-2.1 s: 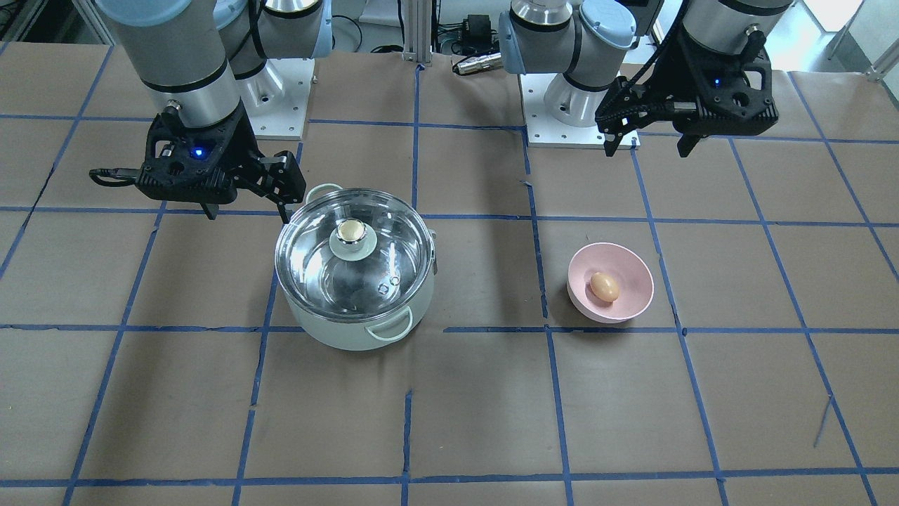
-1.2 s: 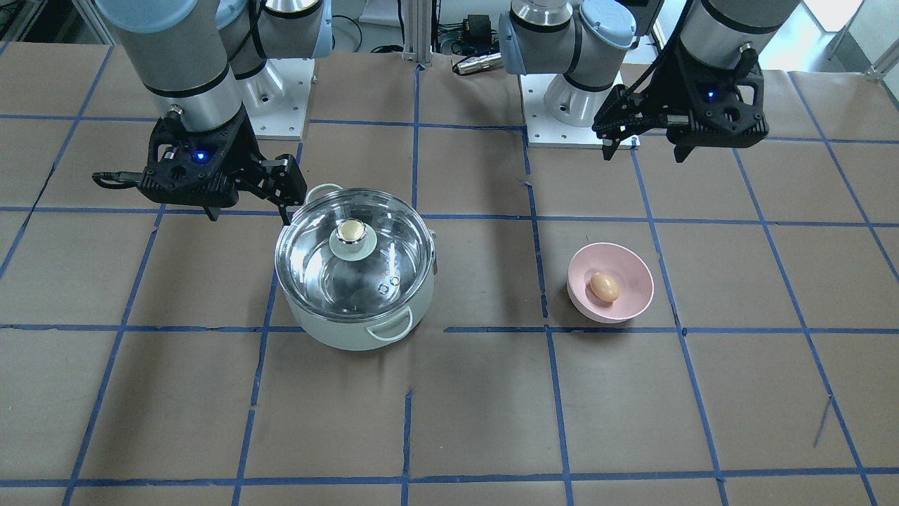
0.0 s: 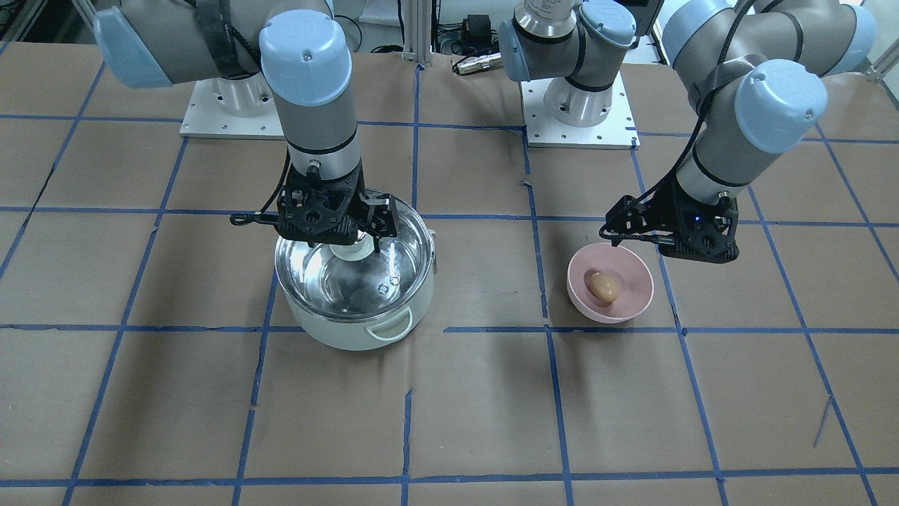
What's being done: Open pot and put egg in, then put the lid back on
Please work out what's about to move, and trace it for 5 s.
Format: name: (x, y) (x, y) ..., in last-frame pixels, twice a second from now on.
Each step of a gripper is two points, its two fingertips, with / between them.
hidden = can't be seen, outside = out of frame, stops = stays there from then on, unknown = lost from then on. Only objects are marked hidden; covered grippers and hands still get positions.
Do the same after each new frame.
glass pot lid: (354, 252) (354, 252) (354, 252) (340, 254) (319, 257) (270, 264) (241, 268) (213, 271) (199, 273) stops
robot's left gripper: (667, 253)/(613, 249) (649, 274)/(600, 278) (633, 273)/(590, 286) (629, 275)/(589, 292) (629, 276)/(591, 297) (626, 277)/(589, 298) (625, 280)/(588, 301) (622, 281)/(588, 302) (611, 285)/(591, 299) stops
robot's right gripper: (377, 246)/(319, 241) (380, 242)/(323, 237) (374, 243)/(328, 239) (360, 247)/(329, 245) (328, 248)/(295, 244) (266, 259)/(231, 255) (223, 265)/(186, 264) (209, 266)/(173, 266) stops

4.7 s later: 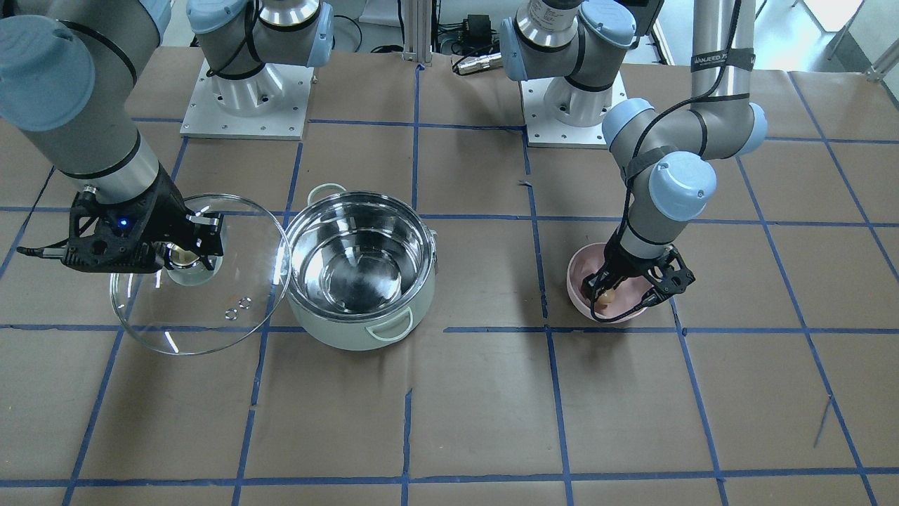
glass pot lid: (199, 273) (200, 273) (201, 273) (201, 272) (203, 272) (204, 271) (205, 271) (207, 270) (209, 269) (214, 267) (261, 260)
brown egg: (605, 295) (601, 293) (596, 291) (558, 283) (487, 270) (416, 257) (412, 258) (408, 258) (404, 263) (402, 281) (401, 283)
robot's left gripper: (609, 287)/(591, 298) (616, 292)/(598, 303) (610, 288)/(591, 300) (579, 275)/(557, 286) (496, 261)/(469, 268) (430, 256)/(402, 259) (415, 257)/(387, 258) (416, 260)/(389, 261) (419, 258)/(390, 259) (430, 248)/(383, 249) (505, 234)/(449, 234)
robot's right gripper: (210, 267)/(174, 267) (210, 267)/(174, 267) (211, 267)/(174, 267) (211, 266)/(174, 267) (213, 266)/(177, 266) (214, 265)/(178, 266) (214, 265)/(178, 265) (216, 265)/(180, 266) (219, 262)/(183, 262) (222, 260)/(185, 260) (279, 244)/(244, 243)

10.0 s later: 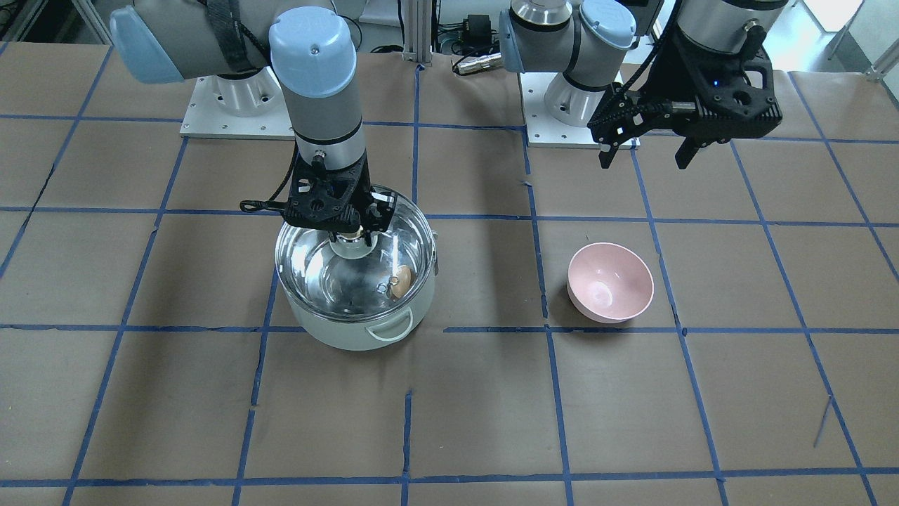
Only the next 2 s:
robot's right gripper: (365, 241)/(334, 238) (367, 241)/(332, 237) (351, 251)/(309, 246) (297, 266)/(238, 259) (271, 238)/(202, 230)

